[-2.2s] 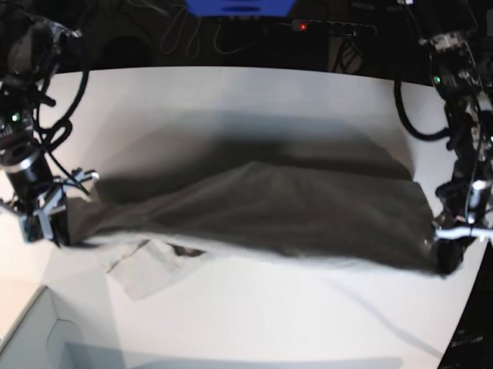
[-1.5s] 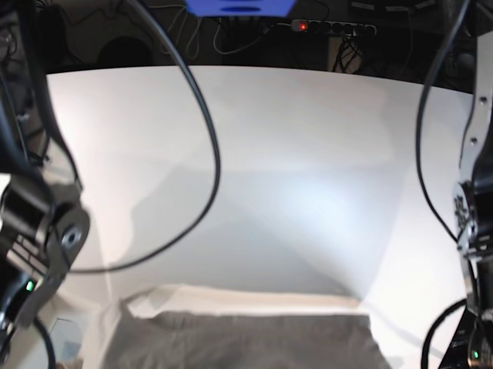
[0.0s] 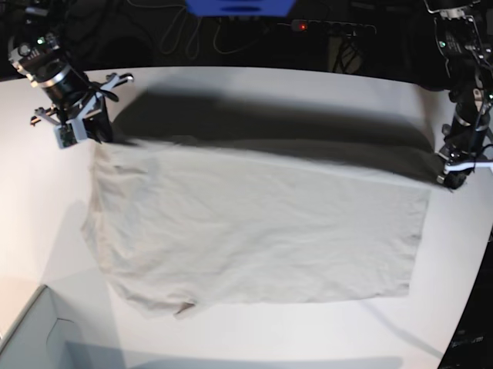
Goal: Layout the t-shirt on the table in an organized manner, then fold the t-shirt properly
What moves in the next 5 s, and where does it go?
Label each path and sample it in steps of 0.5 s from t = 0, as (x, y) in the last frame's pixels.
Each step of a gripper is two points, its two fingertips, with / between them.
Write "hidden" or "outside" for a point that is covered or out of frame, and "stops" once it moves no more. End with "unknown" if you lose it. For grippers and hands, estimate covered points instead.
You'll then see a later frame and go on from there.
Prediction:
grey t-shirt: (253, 224) (251, 209) (248, 203) (246, 199) (245, 198) (246, 196) (247, 198) (248, 210) (251, 219) (253, 229) (253, 229)
robot's left gripper: (454, 185)/(453, 186) (446, 155)/(446, 155) (444, 153)/(443, 153) (444, 152)/(444, 153) (444, 150)/(444, 151) (436, 128)/(436, 128) (437, 124)/(436, 125) (443, 156)/(443, 156) (442, 166)/(441, 166) (443, 190)/(443, 191) (441, 204)/(440, 205)
robot's right gripper: (107, 139)/(105, 140) (111, 110)/(109, 111) (110, 86)/(90, 92) (99, 77)/(78, 81) (112, 72)/(92, 75) (117, 68)/(98, 70) (92, 85)/(91, 85) (81, 142)/(80, 142) (86, 198)/(85, 198) (97, 237)/(96, 237) (105, 241)/(105, 241)

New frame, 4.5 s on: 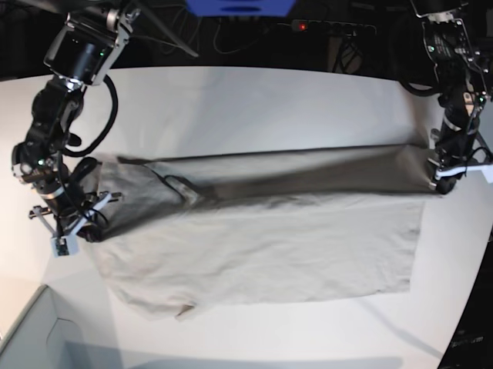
grey t-shirt: (253, 229) (253, 229) (253, 229) (253, 229) (253, 229) (252, 228) (251, 227) (247, 243) (247, 219) (248, 196) (246, 178)
robot's left gripper: (443, 190)/(443, 191) (441, 204)/(440, 205) (433, 199)/(429, 206) (435, 166)/(419, 186) (429, 158)/(420, 172) (427, 161)/(426, 163) (432, 157)/(431, 159) (447, 234)/(446, 235) (436, 179)/(435, 180) (442, 147)/(441, 148) (434, 138)/(433, 139)
robot's right gripper: (97, 237)/(96, 237) (105, 241)/(105, 241) (104, 237)/(103, 237) (95, 233)/(74, 234) (89, 188)/(69, 190) (94, 170)/(88, 170) (70, 171)/(67, 171) (47, 228)/(44, 228) (57, 169)/(54, 170) (83, 107)/(80, 108) (76, 90)/(74, 91)

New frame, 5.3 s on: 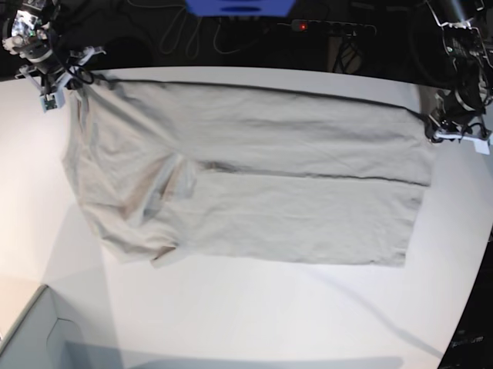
grey t-shirt: (243, 172) (242, 168) (242, 168) (242, 168) (242, 168) (242, 168) (242, 168) (243, 152) (243, 137) (242, 133) (242, 133)
robot's left gripper: (434, 136)/(433, 138) (456, 129)/(445, 144) (458, 219)/(445, 237) (446, 239)/(429, 255) (443, 231)/(426, 247) (429, 216)/(412, 230) (405, 222)/(405, 223) (409, 213)/(408, 214) (430, 195)/(429, 196) (421, 164)/(420, 165) (443, 169)/(427, 181)
robot's right gripper: (79, 85)/(76, 86) (42, 98)/(26, 99) (81, 223)/(61, 227) (128, 248)/(109, 251) (106, 249)/(86, 247) (111, 232)/(96, 230) (105, 229)/(103, 229) (84, 219)/(81, 219) (84, 190)/(81, 191) (101, 152)/(93, 153) (93, 165)/(65, 171)

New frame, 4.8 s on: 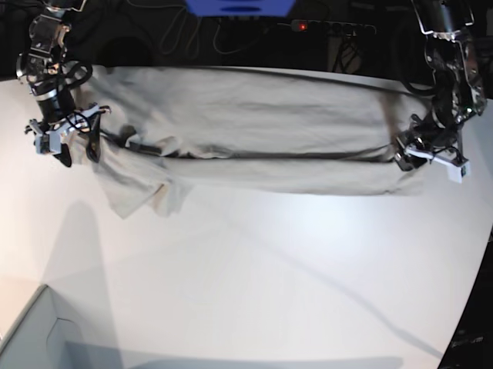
grey t-shirt: (242, 133) (242, 133) (242, 133) (242, 133) (242, 133) (242, 139) (244, 155) (246, 158) (244, 136) (243, 131) (243, 128)
robot's left gripper: (421, 156)/(404, 166) (449, 188)/(435, 201) (419, 197)/(403, 208) (411, 199)/(410, 200) (411, 199)/(410, 200) (411, 199)/(410, 200) (427, 242)/(426, 243) (428, 239)/(427, 239) (434, 208)/(433, 209) (433, 191)/(432, 191) (429, 172)/(428, 172)
robot's right gripper: (93, 160)/(70, 163) (98, 171)/(70, 176) (99, 185)/(72, 190) (100, 199)/(73, 203) (129, 216)/(104, 221) (124, 205)/(120, 206) (106, 265)/(105, 265) (97, 239)/(95, 239) (96, 176)/(95, 176) (85, 142)/(83, 143) (95, 117)/(94, 117)

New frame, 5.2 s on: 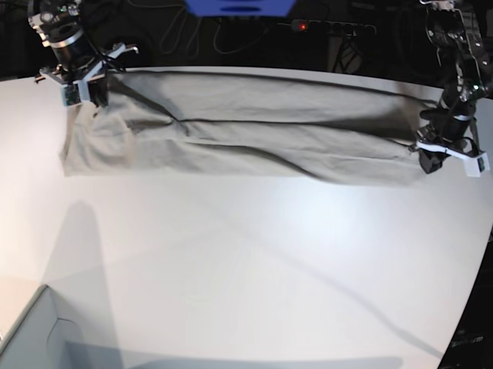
grey t-shirt: (243, 127) (244, 126) (245, 126) (245, 125) (245, 125) (245, 126) (245, 128) (226, 128) (209, 126) (206, 125) (205, 125)
robot's left gripper: (429, 169)/(428, 169) (441, 152)/(440, 153) (434, 133)/(433, 134) (435, 122)/(419, 131) (449, 126)/(428, 142) (422, 136)/(421, 137) (441, 173)/(440, 174) (326, 163)/(324, 163) (237, 139)/(235, 138) (231, 132)/(205, 123) (295, 170)/(270, 165)
robot's right gripper: (105, 103)/(103, 103) (109, 95)/(107, 95) (106, 99)/(105, 99) (106, 103)/(105, 104) (107, 104)/(106, 104) (107, 103)/(106, 103) (113, 118)/(111, 118) (113, 111)/(112, 112) (113, 112)/(112, 112) (113, 112)/(112, 112) (106, 119)/(105, 119)

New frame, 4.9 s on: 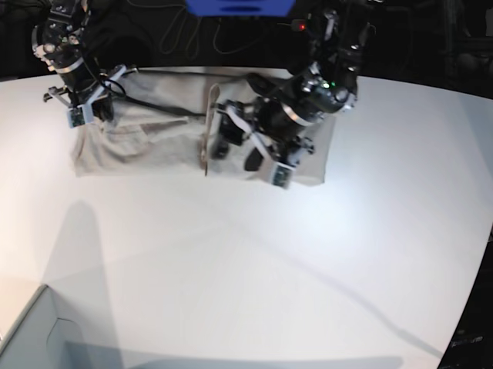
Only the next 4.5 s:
grey t-shirt: (205, 125) (205, 125) (204, 125) (201, 126) (198, 127) (202, 129) (229, 132) (241, 134) (247, 134) (253, 133)
robot's left gripper: (252, 164)/(224, 154) (336, 173)/(314, 171) (337, 167)/(315, 166) (346, 162)/(326, 163) (373, 147)/(361, 151) (321, 153)/(321, 153) (305, 156)/(304, 156) (306, 156)/(306, 156) (387, 150)/(387, 150) (402, 145)/(402, 145)
robot's right gripper: (109, 117)/(108, 117) (119, 98)/(91, 105) (102, 118)/(74, 120) (108, 121)/(83, 122) (95, 126)/(92, 126) (104, 146)/(100, 146) (199, 150)/(195, 152) (276, 130)/(273, 133) (287, 136)/(284, 139) (306, 126)/(301, 132)

